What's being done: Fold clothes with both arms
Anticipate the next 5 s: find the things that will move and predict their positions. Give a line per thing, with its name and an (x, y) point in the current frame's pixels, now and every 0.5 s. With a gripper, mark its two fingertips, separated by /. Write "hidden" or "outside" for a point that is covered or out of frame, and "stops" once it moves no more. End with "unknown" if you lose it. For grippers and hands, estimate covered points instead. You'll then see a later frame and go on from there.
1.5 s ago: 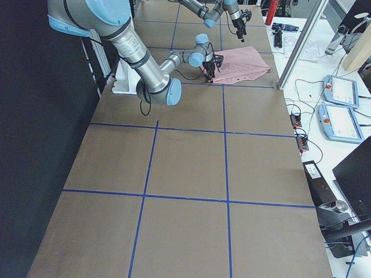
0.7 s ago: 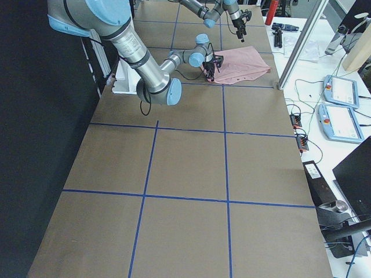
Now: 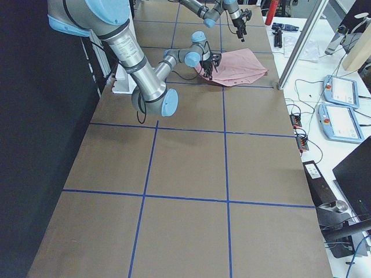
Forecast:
pink cloth: (233, 68) (222, 75) (212, 81) stops
robot's left gripper: (245, 35)/(243, 42) (245, 35)/(243, 42) (230, 40)/(228, 44) (201, 50)/(200, 53) (180, 59)/(181, 63) (173, 65)/(173, 67) stops
robot's right gripper: (211, 80)/(211, 80) (194, 88)/(194, 89) (181, 87)/(181, 87) stops

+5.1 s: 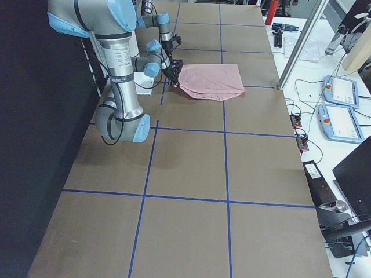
pink cloth: (210, 82) (210, 82) (210, 82) (210, 82) (209, 82) (197, 81) (190, 80) (192, 82) (194, 83) (201, 83) (207, 82)
robot's left gripper: (170, 66)/(171, 68) (170, 66)/(172, 68) (171, 67)/(172, 69) (171, 67)/(171, 68) (172, 64)/(172, 64) (163, 44)/(163, 44) (166, 42)/(166, 42) (181, 48)/(181, 48) (195, 53)/(195, 53) (211, 56)/(211, 56) (222, 50)/(223, 54)
robot's right gripper: (179, 86)/(179, 87) (179, 86)/(179, 87) (179, 86)/(179, 86) (179, 86)/(179, 86) (179, 88)/(179, 89) (169, 76)/(169, 77) (169, 72)/(169, 72) (188, 74)/(188, 75) (204, 81)/(204, 82) (215, 88)/(215, 88) (229, 82)/(229, 85)

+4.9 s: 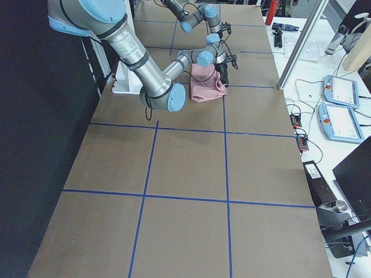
robot's left gripper: (222, 52)/(222, 54) (224, 45)/(223, 52) (225, 25)/(223, 31) outside outside outside outside stops
robot's right gripper: (227, 84)/(227, 87) (234, 74)/(235, 82) (238, 76)/(242, 86) (246, 100)/(255, 112) (226, 155)/(234, 172) (200, 184)/(203, 204) (197, 185)/(198, 206) (197, 185)/(199, 206) (195, 186)/(196, 207) stops

